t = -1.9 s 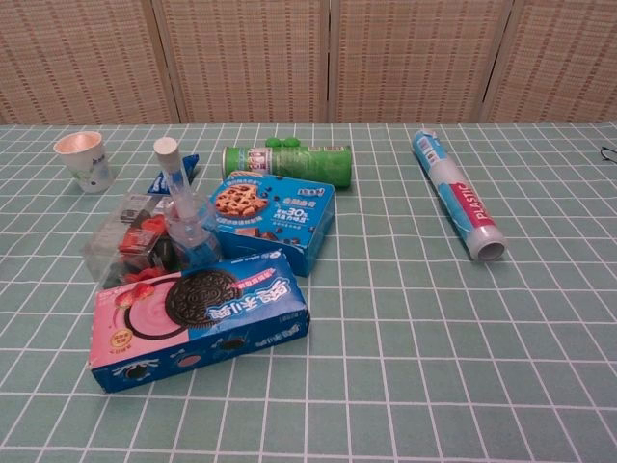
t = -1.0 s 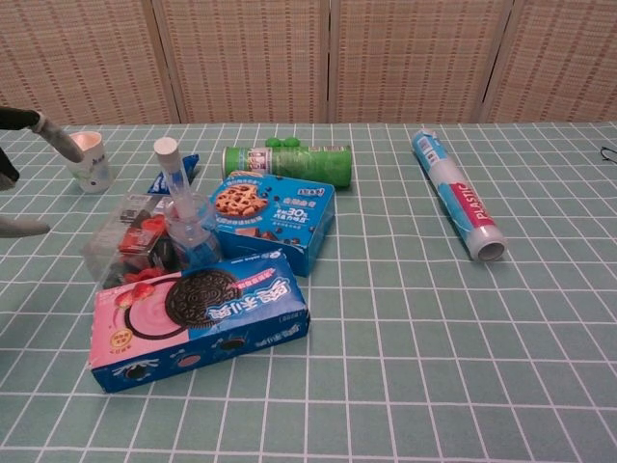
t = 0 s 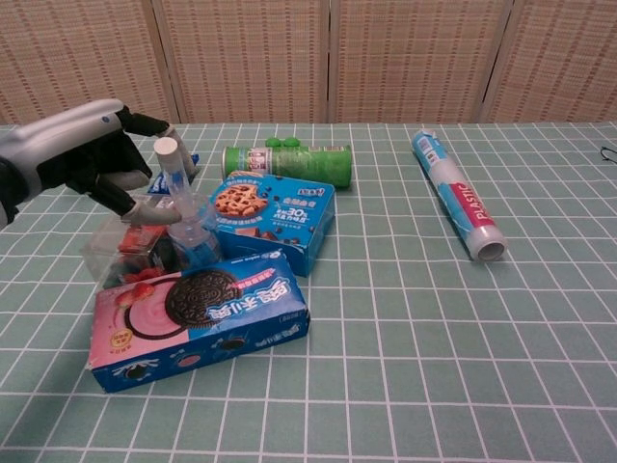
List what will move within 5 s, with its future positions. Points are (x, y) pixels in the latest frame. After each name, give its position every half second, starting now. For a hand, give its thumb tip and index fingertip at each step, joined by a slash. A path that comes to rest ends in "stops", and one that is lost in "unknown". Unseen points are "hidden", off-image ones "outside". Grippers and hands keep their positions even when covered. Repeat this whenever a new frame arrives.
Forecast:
clear test tube with white stopper: (185, 205) (185, 205) (185, 205) (183, 197) (181, 167) (149, 114) (71, 95) (55, 104) (23, 85) (32, 85) (2, 96)
left robot hand: (181, 217)/(194, 175) (197, 209)/(200, 173) (208, 195)/(204, 175) (208, 180)/(203, 177) (208, 146)/(202, 145) (176, 79)/(169, 79) (104, 66)/(95, 65) (79, 62)/(70, 60) (51, 50)/(42, 48) (42, 23)/(29, 18) (21, 41)/(12, 39)

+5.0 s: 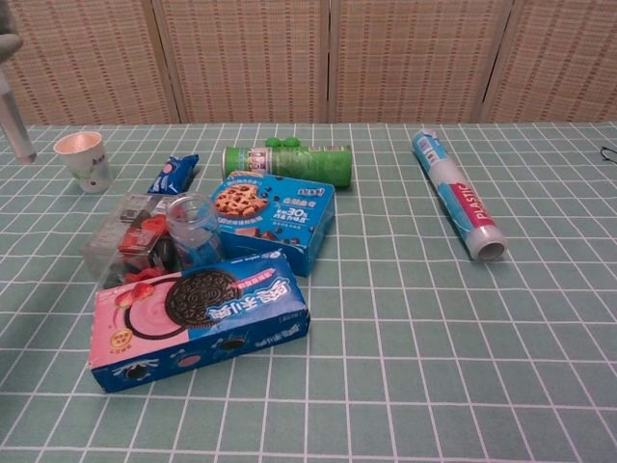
clear test tube with white stopper: (2, 96) (55, 76) (140, 84) (168, 94) (166, 112) (167, 134) (168, 160) (163, 176) (157, 188) (170, 202) (170, 202)
left robot hand: (21, 41)/(12, 39) (59, 9)/(46, 4) (157, 21)/(147, 19) (187, 39)/(178, 38) (188, 71)/(179, 70) (188, 99)/(179, 98) (187, 123)/(179, 122) (181, 140)/(174, 138) (174, 155)/(173, 148) (186, 197)/(182, 166) (148, 205)/(156, 150)

